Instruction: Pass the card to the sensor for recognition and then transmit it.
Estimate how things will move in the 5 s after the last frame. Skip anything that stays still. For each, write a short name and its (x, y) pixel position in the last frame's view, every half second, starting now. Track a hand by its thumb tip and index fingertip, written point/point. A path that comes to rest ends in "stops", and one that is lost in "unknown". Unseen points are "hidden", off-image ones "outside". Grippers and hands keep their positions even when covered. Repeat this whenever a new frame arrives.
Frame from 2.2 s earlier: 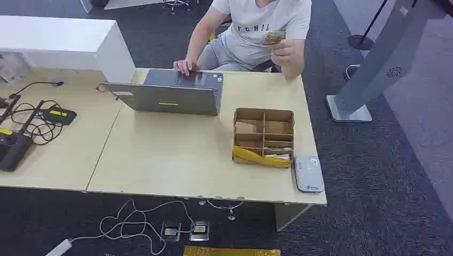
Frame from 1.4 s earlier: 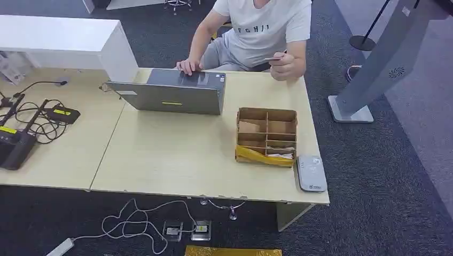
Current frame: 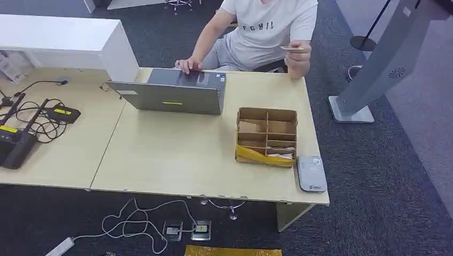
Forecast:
yellow patterned card: (292, 48) (285, 42) (276, 40) (270, 40) (280, 57) (341, 87) (358, 91) (361, 88) (360, 104) (356, 120) (350, 132)
human hand on the right: (292, 45)/(288, 50) (286, 38)/(279, 44) (281, 37)/(274, 43) (273, 37)/(267, 44) (283, 53)/(276, 62) (346, 82)/(340, 91) (360, 86)/(354, 96) (358, 85)/(353, 95) (285, 74)/(283, 82) (240, 67)/(241, 74) (240, 68)/(240, 74)
robot hand: outside outside outside (378, 87)/(396, 50) (364, 102)/(374, 63) (359, 102)/(368, 61) (358, 99)/(363, 71) (359, 95)/(359, 85) (356, 112)/(356, 102) (351, 127)/(351, 117) (345, 138)/(345, 129)

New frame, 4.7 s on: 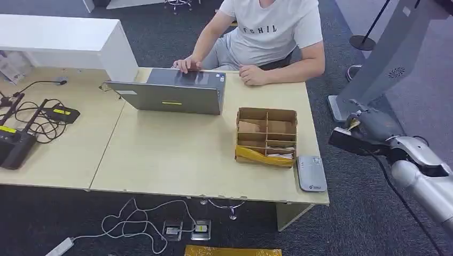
yellow patterned card: (353, 124) (348, 136) (343, 142) (337, 147) (329, 153) (320, 159) (318, 161) (316, 163) stops
human hand on the left: (195, 69)/(186, 73) (195, 69)/(186, 74) (196, 68)/(186, 73) (194, 68)/(185, 72) (186, 66)/(178, 69) (178, 65)/(170, 66) (180, 67)/(173, 68) stops
robot hand: (348, 131)/(348, 122) (343, 143)/(343, 134) (338, 148)/(338, 139) (332, 154)/(333, 144) (324, 160)/(324, 151) (315, 165)/(314, 158) (313, 167)/(312, 159) (312, 168)/(310, 161) stops

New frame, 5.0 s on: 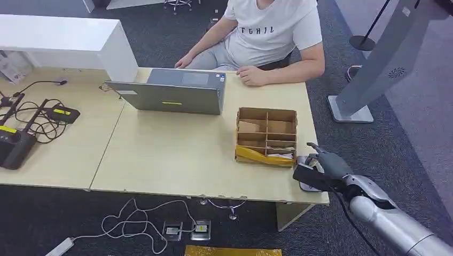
yellow patterned card: (313, 163) (311, 158) (321, 139) (348, 112) (352, 104) (337, 105) (321, 107) (296, 95) (264, 84) (253, 93) (252, 92)
human hand on the right: (238, 69)/(237, 74) (239, 69)/(237, 74) (239, 69)/(238, 74) (284, 61)/(283, 66) (330, 86)/(344, 98) (322, 91)/(333, 99) (314, 96)/(322, 101) (294, 89)/(297, 93) (264, 81)/(262, 86) (252, 89)/(249, 94) (251, 88)/(248, 93)
robot hand: (309, 168)/(307, 161) (306, 163)/(304, 156) (316, 145)/(314, 137) (343, 119)/(343, 110) (348, 112)/(345, 101) (337, 113)/(335, 102) (326, 114)/(324, 103) (318, 119)/(317, 99) (317, 124)/(318, 92) (314, 130)/(319, 97) (309, 147)/(317, 110)

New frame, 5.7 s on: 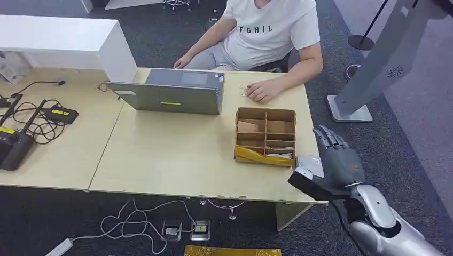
human hand on the left: (181, 68)/(174, 69) (181, 68)/(174, 69) (181, 68)/(174, 69) (181, 68)/(174, 69) (190, 53)/(185, 53) (245, 4)/(239, 0) (247, 3)/(243, 0) (249, 2)/(245, 0) (251, 1)/(247, 0) (251, 2)/(249, 0) (247, 2)/(245, 0)
robot hand: (302, 172)/(314, 129) (290, 169)/(303, 127) (285, 164)/(299, 124) (276, 163)/(290, 124) (269, 164)/(283, 125) (266, 166)/(280, 127) (264, 166)/(278, 127) (263, 163)/(275, 125) (261, 161)/(272, 122) (265, 156)/(274, 119) (265, 156)/(274, 119)

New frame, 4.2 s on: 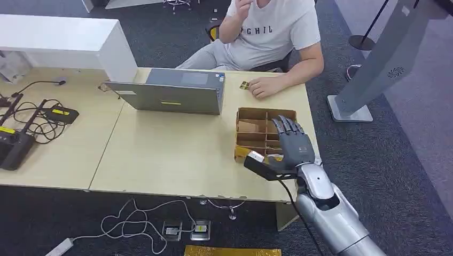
human hand on the left: (251, 1)/(248, 0) (252, 2)/(250, 0) (244, 3)/(241, 0) (228, 18)/(224, 19) (198, 46)/(194, 51) (180, 66)/(175, 67) stops
robot hand: (263, 158)/(273, 120) (266, 156)/(275, 118) (265, 157)/(274, 119) (263, 158)/(272, 121) (263, 159)/(272, 122) (263, 160)/(272, 122) (263, 160)/(274, 126) (263, 161)/(273, 128) (264, 162)/(273, 129) (267, 158)/(273, 136) (273, 152)/(274, 144)

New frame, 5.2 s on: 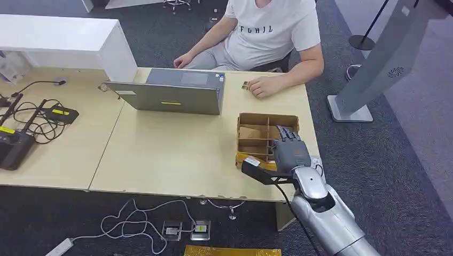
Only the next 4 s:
pale card: hidden hidden hidden hidden hidden hidden hidden (265, 70) (255, 77)
human hand on the right: (248, 82)/(249, 89) (248, 82)/(248, 88) (248, 81)/(249, 88) (272, 75)/(279, 83) (283, 86)/(292, 94) (286, 91)/(296, 98) (288, 93)/(297, 99) (273, 72)/(276, 78) (251, 76)/(253, 82)
robot hand: (273, 152)/(273, 144) (272, 151)/(273, 143) (276, 122)/(277, 113) (285, 113)/(283, 105) (291, 113)/(289, 105) (292, 114)/(290, 107) (293, 116)/(291, 109) (292, 118)/(299, 83) (307, 114)/(320, 71)

